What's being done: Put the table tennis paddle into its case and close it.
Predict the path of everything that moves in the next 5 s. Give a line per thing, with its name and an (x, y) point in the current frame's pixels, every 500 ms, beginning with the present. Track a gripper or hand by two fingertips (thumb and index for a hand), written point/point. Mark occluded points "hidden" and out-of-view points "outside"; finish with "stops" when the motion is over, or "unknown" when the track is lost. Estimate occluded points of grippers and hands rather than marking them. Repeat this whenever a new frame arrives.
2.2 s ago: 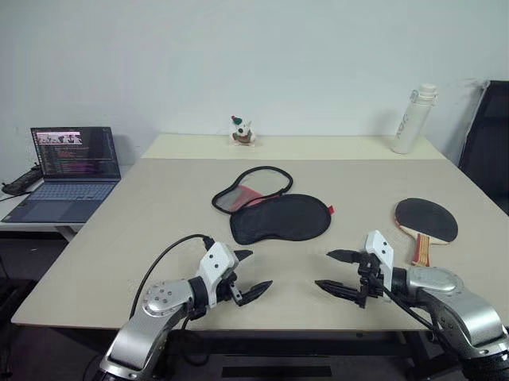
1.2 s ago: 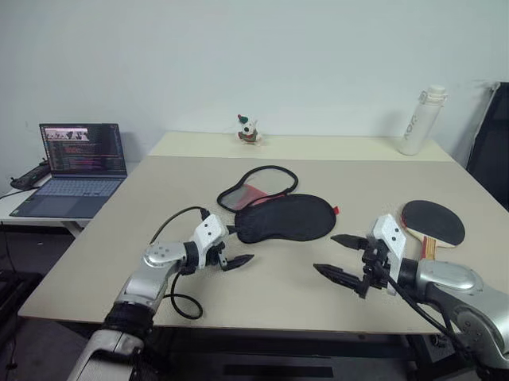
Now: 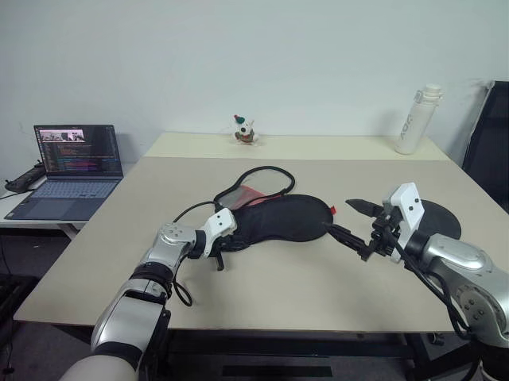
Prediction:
black and red paddle case: (276, 208) (282, 212) (286, 219) (285, 219) (285, 219) (287, 219) (304, 221) (318, 221) stops
table tennis paddle: (431, 228) (429, 227) (425, 226) (423, 225) stops
green ring zipper pull: hidden hidden (261, 206) (260, 206) (260, 206) (260, 207) (266, 207) (279, 207) stops
left gripper: (245, 241)/(249, 245) (278, 245)/(281, 249) (294, 245)/(297, 253) (257, 237)/(263, 252) (238, 235)/(245, 251) (241, 236)/(246, 255) (244, 236)/(250, 256) (248, 237)/(252, 258) (247, 238)/(252, 259) (256, 234)/(260, 255) (265, 232)/(267, 253)
right gripper: (345, 201)/(323, 225) (352, 204)/(329, 226) (359, 221)/(336, 236) (340, 239)/(320, 247) (306, 240)/(297, 247) (300, 239)/(296, 241) (338, 238)/(335, 240) (365, 236)/(363, 239) (378, 230)/(366, 237) (402, 225)/(386, 234) (420, 224)/(404, 233)

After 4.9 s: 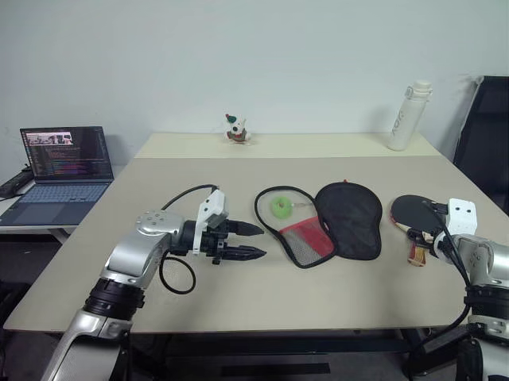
table tennis paddle: (421, 224) (418, 223) (414, 219) (398, 188) (341, 201) (345, 210) (347, 211) (348, 212) stops
left gripper: (264, 231)/(266, 252) (269, 234)/(270, 255) (267, 236)/(270, 257) (263, 237)/(265, 258) (258, 226)/(262, 246) (258, 223)/(263, 243) (258, 223)/(264, 243) (252, 219)/(259, 237) (251, 229)/(251, 231) (264, 224)/(265, 226) (287, 208)/(288, 210)
right gripper: (422, 221)/(405, 232) (416, 230)/(401, 236) (415, 229)/(406, 233) (404, 205)/(394, 207) (350, 217)/(341, 219) (353, 223)/(343, 226) (357, 222)/(342, 226) (350, 212)/(333, 228) (352, 211)/(326, 227) (354, 219)/(331, 237) (367, 227)/(344, 242)

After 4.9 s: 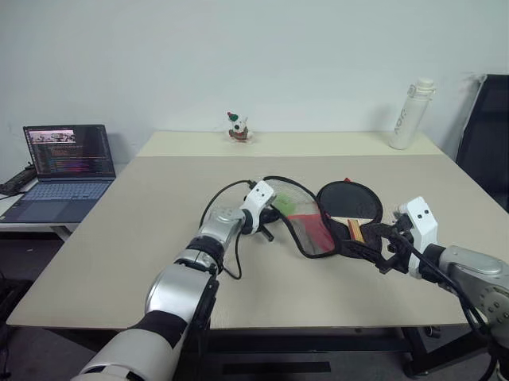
black and red paddle case: (324, 219) (347, 211) (350, 215) (349, 215) (343, 214) (338, 214) (305, 219) (292, 247) (306, 261) (311, 266) (313, 267)
table tennis paddle: (351, 212) (351, 212) (350, 212) (349, 212) (343, 211) (338, 212) (305, 215) (292, 240) (305, 253) (311, 258) (312, 259)
green ring zipper pull: (282, 206) (284, 206) hidden (282, 205) (278, 205) (274, 207) (262, 208) (245, 225) (253, 230) stops
left gripper: (279, 212)/(280, 214) (326, 187)/(327, 190) (318, 189)/(319, 192) (282, 200)/(282, 203) (268, 206)/(268, 208) (265, 210)/(265, 213) (254, 234)/(254, 237) (255, 257)/(255, 260) (255, 260)/(255, 263) stops
right gripper: (363, 227)/(340, 242) (388, 225)/(362, 239) (387, 219)/(360, 228) (387, 220)/(362, 225) (374, 222)/(354, 225) (350, 225)/(347, 229) (311, 230)/(308, 233) (302, 259)/(300, 262) (318, 273)/(316, 276) (325, 278)/(323, 281) (326, 279)/(324, 283)

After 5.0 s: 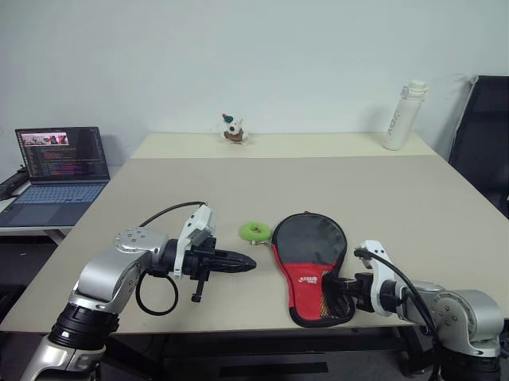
green ring zipper pull: (254, 232) (254, 232) (254, 232) (255, 232) (256, 232) (256, 233) (257, 226) (261, 211) (270, 200) hidden hidden
white handheld controller: hidden hidden hidden hidden hidden hidden hidden hidden hidden (11, 149) (33, 160)
left gripper: (256, 263)/(256, 266) (256, 264)/(256, 268) (250, 239)/(253, 246) (246, 225)/(256, 238) (249, 223)/(261, 236) (255, 229)/(261, 234) (257, 225)/(259, 228) (260, 209)/(262, 212) (271, 199)/(273, 202) (284, 200)/(286, 204) (300, 207)/(303, 210)
right gripper: (326, 279)/(324, 283) (358, 279)/(334, 287) (316, 229)/(295, 241) (309, 233)/(288, 248) (307, 236)/(286, 253) (305, 235)/(283, 250) (296, 241)/(277, 255) (296, 243)/(278, 258) (306, 254)/(287, 269) (312, 266)/(292, 280) (314, 273)/(294, 287)
human hand: outside outside outside outside outside outside outside outside outside (8, 134)/(15, 133) (38, 145)/(53, 151)

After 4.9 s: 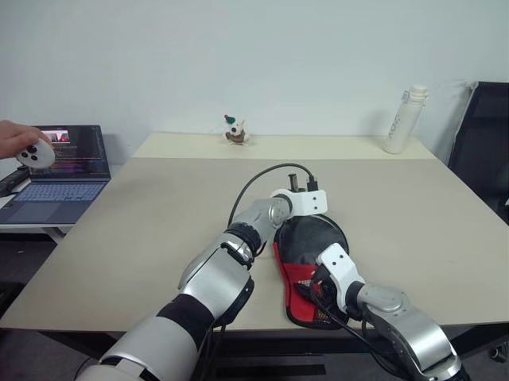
white handheld controller: (33, 153) (31, 186) (13, 197) hidden hidden hidden hidden hidden hidden hidden hidden
left gripper: (299, 206)/(301, 209) (305, 214)/(308, 217) (301, 213)/(308, 218) (283, 196)/(298, 205) (268, 190)/(282, 201) (254, 203)/(269, 220) (252, 215)/(268, 237) (262, 215)/(278, 239) (272, 216)/(287, 240) stops
right gripper: (314, 272)/(294, 286) (314, 276)/(293, 290) (309, 275)/(289, 290) (308, 271)/(288, 287) (308, 268)/(287, 284) (313, 257)/(293, 273) (327, 242)/(307, 255) (332, 239)/(315, 249) (336, 236)/(322, 242) (337, 240)/(329, 243) (334, 247)/(329, 250)
human hand: (37, 138)/(52, 144) (41, 173)/(60, 177) (20, 184)/(41, 187) outside outside outside outside outside outside outside outside

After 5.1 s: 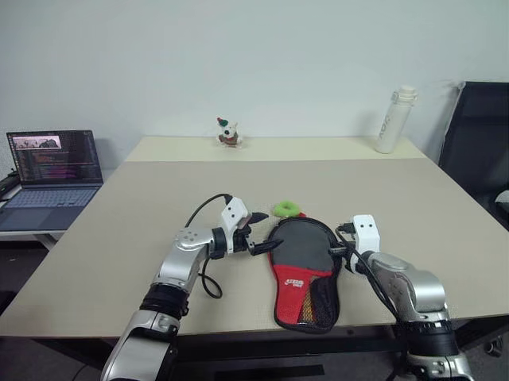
black and red paddle case: (305, 271) (303, 269) (306, 270) (306, 270) (305, 270) (305, 270) (305, 270) (303, 270) (299, 269) (296, 273) (292, 280)
table tennis paddle: (304, 263) (302, 261) (305, 262) (305, 262) (304, 262) (304, 262) (304, 262) (302, 262) (299, 261) (296, 265) (292, 271)
green ring zipper pull: (286, 209) (283, 209) (287, 209) (287, 209) (285, 208) (283, 207) (286, 208) (283, 208) (280, 208) (279, 209) (275, 211)
left gripper: (268, 215)/(283, 240) (272, 219)/(287, 244) (282, 225)/(297, 253) (289, 236)/(303, 264) (282, 242)/(297, 269) (280, 244)/(295, 271) (266, 226)/(284, 250) (237, 213)/(257, 229) (230, 213)/(245, 232) (228, 215)/(242, 237) (231, 217)/(244, 240)
right gripper: (333, 248)/(329, 252) (331, 239)/(323, 243) (332, 221)/(310, 225) (309, 189)/(288, 189) (294, 205)/(281, 209) (286, 209)/(276, 215) (299, 178)/(285, 179) (327, 209)/(309, 215) (316, 217)/(304, 226) (309, 221)/(305, 226) (305, 225)/(301, 229)

